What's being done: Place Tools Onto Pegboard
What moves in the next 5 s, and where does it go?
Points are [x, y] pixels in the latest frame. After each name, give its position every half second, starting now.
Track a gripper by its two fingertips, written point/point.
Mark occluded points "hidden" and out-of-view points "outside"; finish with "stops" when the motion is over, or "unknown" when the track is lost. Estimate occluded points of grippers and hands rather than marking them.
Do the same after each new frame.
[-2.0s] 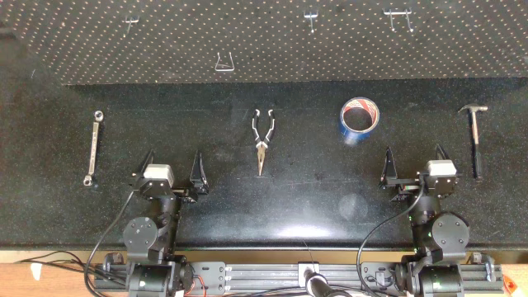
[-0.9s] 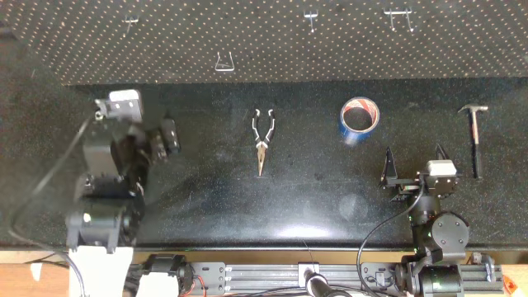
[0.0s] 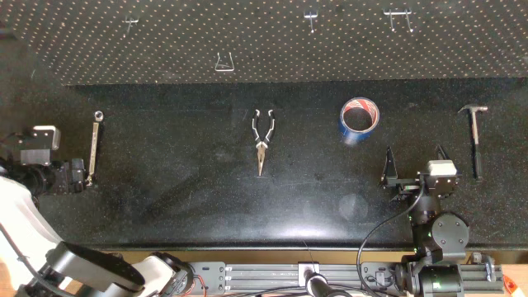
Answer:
silver ring wrench: [93, 148] [93, 148] [93, 148] [93, 148] [95, 148] [86, 142] [62, 114] [105, 116] [122, 90] [124, 81] [133, 76]
robot's left gripper: [42, 173]/[86, 171] [77, 147]/[112, 152] [79, 152]/[113, 151] [92, 151]/[101, 151] [95, 151]/[99, 151] [96, 151]/[98, 151] [66, 100]/[69, 100] [113, 122]/[116, 121] [123, 92]/[125, 92] [124, 81]/[126, 81] [131, 82]/[133, 82]

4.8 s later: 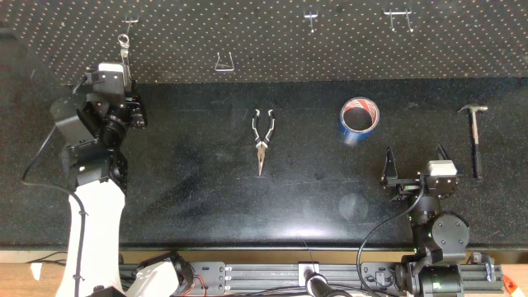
silver ring wrench: [129, 83] [138, 65] [146, 50] stops
needle-nose pliers: [262, 139] [262, 139] [262, 139] [262, 139] [262, 139] [262, 139] [262, 139] [262, 139] [262, 139] [247, 125] [232, 111]
robot's left gripper: [129, 83]/[131, 83] [133, 77]/[134, 77] [117, 83]/[159, 85] [111, 138]/[160, 139] [214, 143]/[256, 142] [234, 153]/[272, 153] [242, 128]/[280, 132] [242, 132]/[279, 130] [245, 126]/[281, 127] [252, 125]/[270, 127] [253, 124]/[271, 125]

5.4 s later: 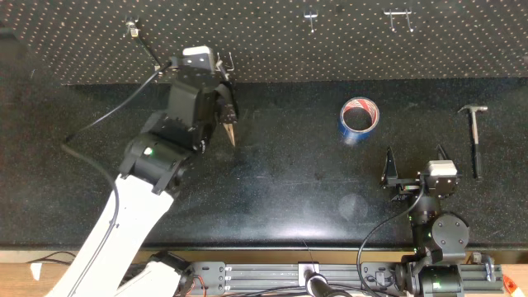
needle-nose pliers: [220, 100] [196, 64] [196, 60] [206, 46] [217, 55] [224, 61] stops
robot's left gripper: [204, 86]/[227, 83] [182, 47]/[206, 46] [183, 43]/[207, 41] [193, 32]/[217, 31] [196, 27]/[232, 26] [112, 84]/[164, 80] [131, 146]/[176, 143] [149, 153]/[191, 152] stops
robot's right gripper: [390, 144]/[435, 143] [390, 144]/[435, 143] [390, 144]/[435, 143] [390, 144]/[435, 143] [390, 144]/[435, 143] [390, 144]/[435, 143] [390, 144]/[435, 143] [390, 144]/[435, 143] [391, 144]/[437, 143] [395, 94]/[446, 90] [338, 116]/[378, 114]

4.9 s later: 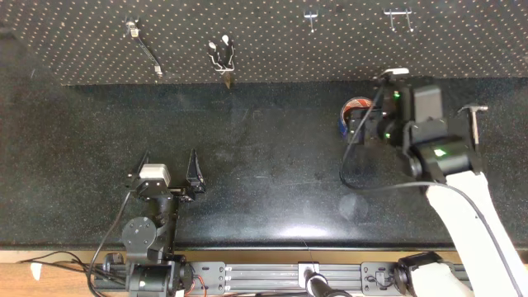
blue tape roll: [359, 119] [359, 119] hidden [356, 77] [320, 31] [311, 31] stops
robot's right gripper: [346, 111]/[387, 109] [330, 122]/[369, 119] [348, 120]/[351, 120] [327, 68]/[329, 68] [296, 33]/[297, 32] [284, 33]/[297, 30] [311, 65]/[355, 55] [431, 151]/[477, 157] [457, 166]/[499, 167] [463, 160]/[504, 159] [463, 158]/[488, 159]

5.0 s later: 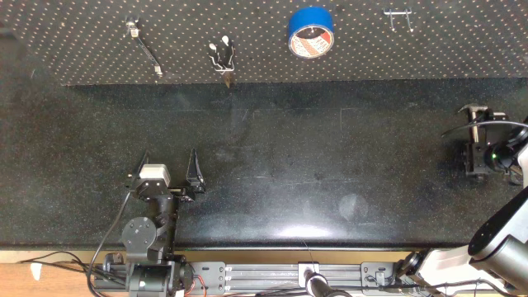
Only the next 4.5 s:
small claw hammer: [475, 139] [474, 139] [478, 138] [429, 53] [402, 48] [396, 43] [396, 38] stops
robot's right gripper: [463, 158]/[488, 159] [475, 158]/[477, 158] [477, 157]/[479, 157] [424, 74]/[426, 74] [398, 73]/[400, 72] [377, 77]/[413, 75] [392, 131]/[439, 126] [393, 138]/[436, 134] [387, 146]/[432, 142] [388, 146]/[433, 142]

